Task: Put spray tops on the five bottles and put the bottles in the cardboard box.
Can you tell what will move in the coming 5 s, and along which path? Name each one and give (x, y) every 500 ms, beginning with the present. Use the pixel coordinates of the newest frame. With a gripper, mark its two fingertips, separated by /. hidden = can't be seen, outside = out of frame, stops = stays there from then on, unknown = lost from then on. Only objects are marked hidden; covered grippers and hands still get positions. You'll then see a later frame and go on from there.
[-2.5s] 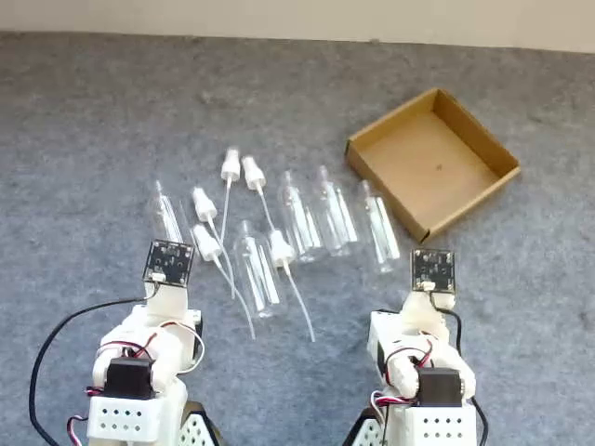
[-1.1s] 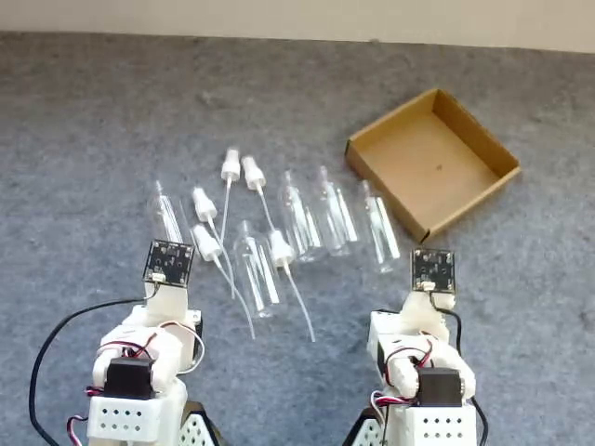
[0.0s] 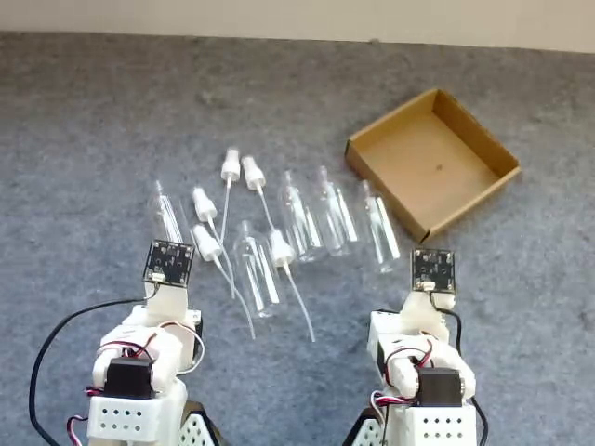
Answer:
left gripper: (171, 314)/(180, 315) (171, 314)/(180, 315) (171, 310)/(180, 311) (170, 275)/(179, 275) (165, 274)/(174, 274) stops
right gripper: (402, 312)/(413, 312) (402, 312)/(413, 312) (402, 312)/(413, 312) (403, 305)/(414, 305) (406, 288)/(417, 290) (416, 271)/(428, 273) (437, 253)/(449, 255) (449, 237)/(464, 238) (423, 228)/(452, 223) (384, 228)/(451, 206) (381, 222)/(466, 198)

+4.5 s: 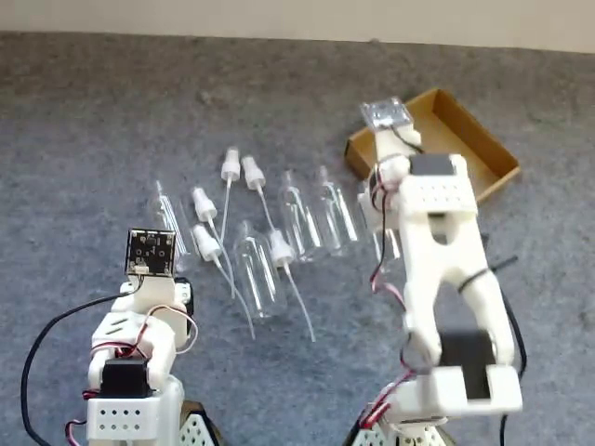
clear plastic bottle: (336, 213) (336, 213) (336, 213) (336, 213) (336, 213) (336, 213) (336, 213) (336, 213) (336, 213) (330, 213) (321, 214)
clear plastic bottle: (300, 218) (300, 218) (300, 218) (300, 218) (300, 218) (300, 218) (300, 218) (300, 218) (300, 218) (295, 219) (286, 219)
white spray top with tube: (289, 270) (289, 270) (289, 270) (289, 270) (289, 270) (289, 270) (289, 270) (289, 270) (289, 270) (284, 271) (275, 273)
right gripper: (384, 228)/(451, 206) (381, 222)/(466, 198) (372, 221)/(456, 196) (375, 197)/(464, 177) (366, 200)/(455, 176) (363, 214)/(443, 190) (363, 230)/(432, 208) (364, 237)/(426, 217) (367, 240)/(424, 221) (365, 241)/(415, 225) (358, 241)/(401, 228)

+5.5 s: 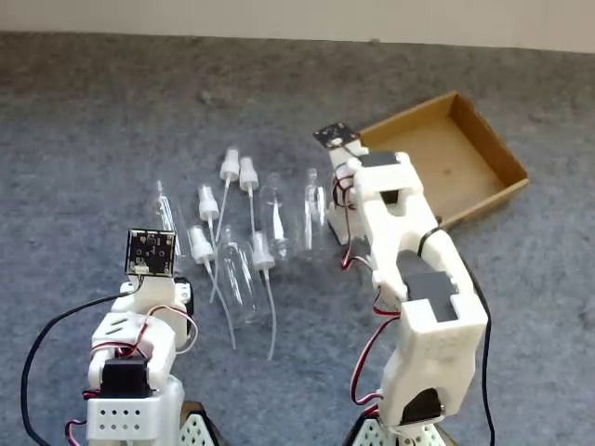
clear plastic bottle: (366, 230) (371, 210) (375, 221) (376, 234) (374, 237) (371, 241) (371, 242) stops
white spray top with tube: (210, 225) (210, 225) (210, 225) (210, 225) (210, 225) (210, 225) (209, 226) (208, 228) (207, 229) (207, 230) (216, 211)
left gripper: (162, 273)/(171, 273) (163, 272)/(172, 274) (155, 270)/(165, 271) (153, 259)/(165, 261) (163, 238)/(178, 240) (173, 216)/(192, 220) (181, 210)/(203, 213) (188, 209)/(212, 211) (192, 208)/(212, 209) (193, 208)/(211, 209) (204, 191)/(223, 193)
right gripper: (352, 241)/(388, 230) (357, 225)/(395, 213) (358, 234)/(399, 228) (356, 244)/(400, 241) (352, 244)/(397, 241) (349, 244)/(395, 240) (348, 244)/(394, 240) (348, 244)/(394, 240) (348, 244)/(394, 240) (347, 250)/(393, 244) (343, 246)/(390, 240)

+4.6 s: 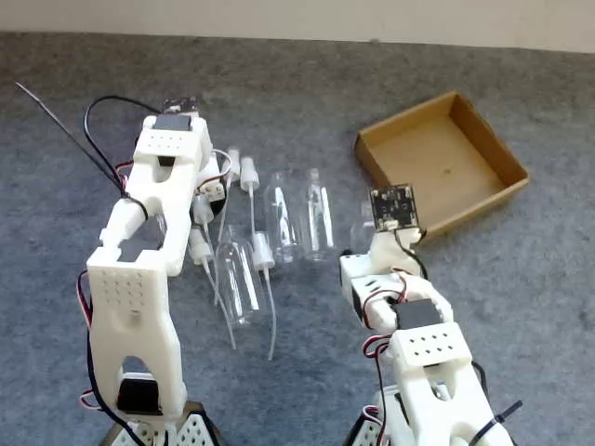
clear plastic bottle: (370, 246) (366, 241) (362, 236) (343, 238) (324, 240) (318, 241) (321, 230) stops
white spray top with tube: (207, 230) (218, 207) (229, 184) (223, 172) (216, 160) (245, 133) (297, 121) (301, 111) (304, 121) (298, 106) (299, 110)
left gripper: (193, 208)/(211, 209) (207, 187)/(226, 189) (220, 165)/(242, 168) (208, 150)/(235, 153) (195, 134)/(229, 138) (222, 104)/(263, 111) (270, 95)/(314, 99) (269, 86)/(322, 94) (277, 95)/(324, 103) (266, 83)/(320, 87) (267, 87)/(321, 90)
right gripper: (347, 251)/(393, 245) (343, 244)/(389, 239) (338, 238)/(385, 232) (318, 238)/(364, 229) (298, 239)/(342, 225) (292, 242)/(338, 228) (289, 224)/(344, 214) stops

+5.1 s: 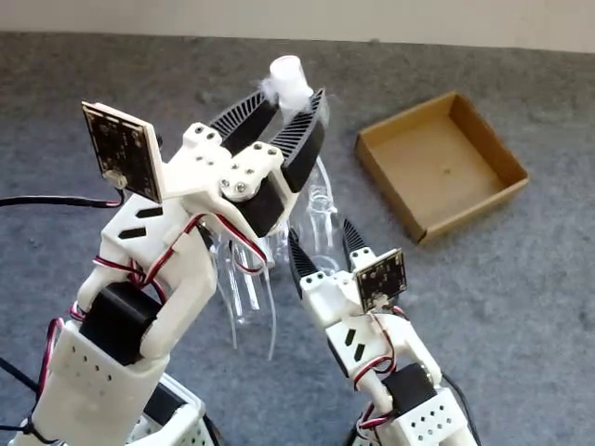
clear plastic bottle: (322, 235) (322, 235) (322, 235) (322, 235) (322, 235) (322, 235) (322, 235) (322, 235) (322, 235) (322, 235) (336, 231)
white spray top with tube: (300, 111) (295, 122) (312, 164) (318, 188) (318, 188) (318, 188) (319, 185) (320, 187) (320, 190) (320, 193) (336, 188)
left gripper: (268, 88)/(322, 92) (263, 100)/(312, 104) (290, 143)/(329, 153) (301, 166)/(336, 179) (300, 165)/(336, 178) (300, 164)/(337, 176) (303, 163)/(340, 173) (302, 168)/(343, 180) (301, 175)/(346, 189) (300, 183)/(350, 198) (273, 208)/(312, 218)
right gripper: (291, 229)/(346, 218) (291, 229)/(346, 218) (291, 229)/(346, 218) (291, 229)/(345, 219) (291, 229)/(346, 219) (291, 229)/(346, 218) (291, 229)/(346, 218) (291, 229)/(346, 218) (291, 229)/(346, 218) (291, 229)/(346, 218) (305, 223)/(361, 216)

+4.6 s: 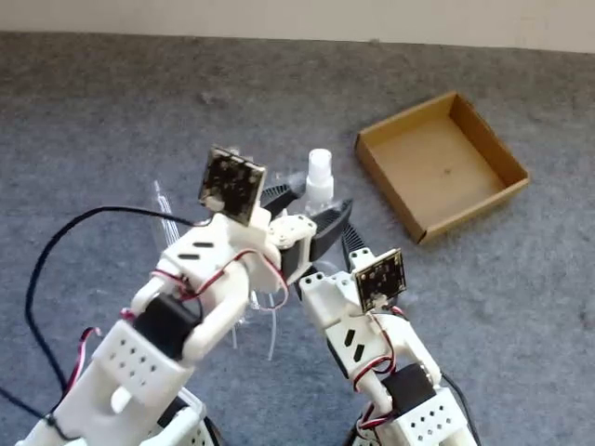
clear plastic bottle: (322, 235) (339, 230) (355, 223) (364, 210) (358, 186) (340, 182) (326, 195) (318, 201) (320, 198) stops
white spray top with tube: (320, 193) (340, 187) (360, 179) (374, 165) (364, 138) (346, 132) (327, 146) (318, 153) (324, 149) (325, 147) (319, 143)
left gripper: (299, 184)/(351, 200) (266, 214)/(302, 223) (246, 244)/(268, 247) (277, 269)/(295, 274) (308, 265)/(322, 271) (313, 257)/(330, 268) (313, 257)/(330, 268) (308, 250)/(325, 262) (298, 234)/(313, 249) (293, 227)/(306, 244) (300, 236)/(313, 252)
right gripper: (291, 229)/(346, 218) (309, 221)/(364, 215) (325, 212)/(382, 210) (334, 197)/(394, 195) (326, 179)/(387, 176) (309, 174)/(370, 168) (294, 189)/(353, 180) (285, 195)/(345, 185) (287, 190)/(348, 181) (289, 191)/(350, 182) (291, 195)/(349, 184)

